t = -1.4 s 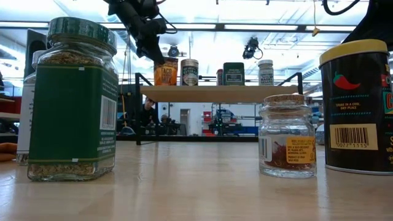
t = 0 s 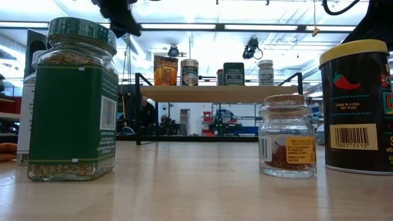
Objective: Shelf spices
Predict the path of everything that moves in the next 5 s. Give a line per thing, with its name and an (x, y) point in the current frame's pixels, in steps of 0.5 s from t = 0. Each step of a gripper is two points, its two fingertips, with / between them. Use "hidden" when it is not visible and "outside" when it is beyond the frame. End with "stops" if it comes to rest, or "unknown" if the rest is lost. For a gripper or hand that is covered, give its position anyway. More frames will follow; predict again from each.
white-lidded bagel seasoning jar: (44, 108) (44, 108) (44, 108) (44, 108) hidden (104, 109) (104, 109) (121, 109) (207, 109) (254, 110) (254, 110)
green oregano jar: (74, 99) (74, 99) (74, 99) (74, 99) (74, 99) (74, 99) (74, 99) (76, 99) (89, 97) stops
robot's left gripper: (139, 37)/(138, 33) (104, 53)/(104, 53) (52, 88)/(52, 88) (24, 123)/(24, 123) (103, 126)/(103, 126) (152, 107)/(152, 107) (88, 93)/(88, 93) (89, 108)/(89, 108) (189, 109)/(189, 109) (221, 98)/(221, 98) (210, 78)/(210, 78)
robot's right gripper: (332, 62)/(332, 62) (332, 61)/(332, 61) (327, 62)/(327, 62) (334, 68)/(334, 68) (335, 64)/(335, 65) (337, 64)/(337, 64) (349, 66)/(349, 67) (362, 58)/(362, 58) (364, 58)/(364, 58) (331, 23)/(331, 24) (280, 20)/(280, 20)

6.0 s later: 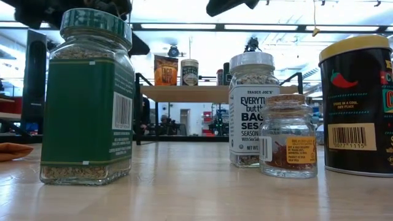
white-lidded bagel seasoning jar: (254, 110) (254, 110) (254, 110) (254, 110) (254, 110) (255, 110) (254, 110) (252, 90) (249, 39) (265, 44) (274, 60)
robot's left gripper: (148, 49)/(148, 49) (140, 57)/(140, 57) stops
robot's right gripper: (208, 13)/(208, 15) (211, 30)/(206, 42) (241, 32)/(227, 55) (245, 43)/(236, 65) (263, 77)/(249, 90) (259, 97)/(238, 104) (259, 98)/(245, 103) (249, 79)/(238, 86) (249, 31)/(246, 41) (269, 39)/(268, 43) (273, 58)/(271, 61)

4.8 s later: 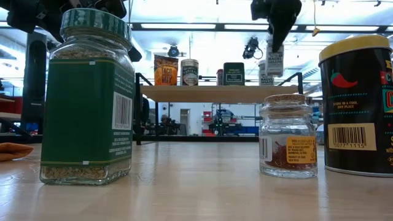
white-lidded bagel seasoning jar: (274, 57) (274, 63) (273, 67) stops
robot's left gripper: (140, 56)/(140, 56) (144, 48)/(144, 47) stops
robot's right gripper: (273, 53)/(272, 56) (273, 59)/(271, 62) (271, 58)/(269, 62) (274, 60)/(271, 63) (274, 60)/(270, 63) (273, 59)/(270, 63) (273, 59)/(270, 63) (274, 59)/(270, 63) (275, 59)/(270, 63) (278, 53)/(274, 57) (285, 27)/(287, 36)

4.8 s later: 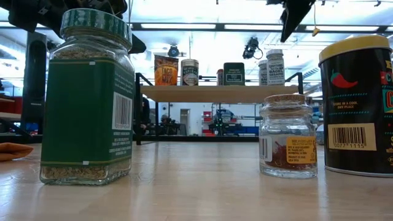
green oregano jar: (89, 97) (89, 97) (89, 97) (89, 97) (89, 97) (89, 97) (89, 97) (89, 97) (89, 97) (90, 97) (106, 96)
robot's left gripper: (144, 47)/(144, 46) (144, 47)/(144, 46) (144, 47)/(144, 46) (144, 47)/(144, 47) (144, 48)/(144, 47) (144, 48)/(144, 48) (154, 34)/(153, 31) (160, 60)/(162, 34) (148, 47)/(136, 27) (105, 92)/(84, 78) (96, 157)/(93, 141)
robot's right gripper: (284, 38)/(281, 43) (287, 7)/(289, 24) (299, 10)/(290, 31) (377, 17)/(337, 44) outside/(353, 83) (381, 86)/(347, 98) (361, 88)/(336, 96) (359, 88)/(335, 96) (358, 87)/(335, 95) stops

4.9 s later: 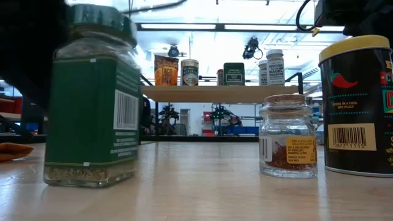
green oregano jar: (95, 96) (153, 96) (156, 96) (208, 95) (223, 95) (223, 95) (223, 95) (225, 96) (226, 95) (220, 99) (211, 104)
robot's left gripper: (98, 143)/(90, 128) (93, 147)/(89, 142) (54, 95)/outside (172, 47)/outside (159, 90)/(168, 31) (120, 124)/(109, 120) (83, 155)/(66, 168) (87, 149)/(73, 164) (95, 143)/(89, 157) (99, 142)/(97, 154) (100, 141)/(99, 153)
robot's right gripper: (357, 85)/(333, 94) (356, 84)/(332, 94) (355, 83)/(331, 93) (354, 82)/(330, 93) (335, 81)/(317, 86) outside/(247, 10) outside/(194, 26) outside/(222, 35) outside/(242, 51) (242, 77)/(240, 77) (270, 46)/(252, 70)

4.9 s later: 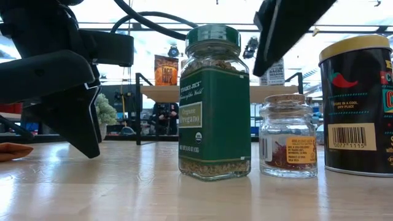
green oregano jar: (215, 103) (193, 108) (183, 114) (183, 114) (181, 114) (176, 115) (175, 115) (177, 115) stops
robot's left gripper: (100, 141)/(99, 153) (101, 140)/(100, 152) (106, 135)/(108, 146) (141, 102)/(162, 89) (152, 103)/(175, 96) (123, 112)/(144, 114) (155, 80)/(184, 60) (159, 87)/(190, 71) (158, 59)/(180, 49) (165, 71)/(187, 61) (186, 65)/(209, 49)
robot's right gripper: (275, 61)/(259, 76) (229, 72)/(229, 73) (280, 65)/(271, 60) (308, 68)/(305, 52) (310, 70)/(307, 54) (310, 70)/(307, 55) (311, 71)/(308, 55) (313, 71)/(309, 56) stops

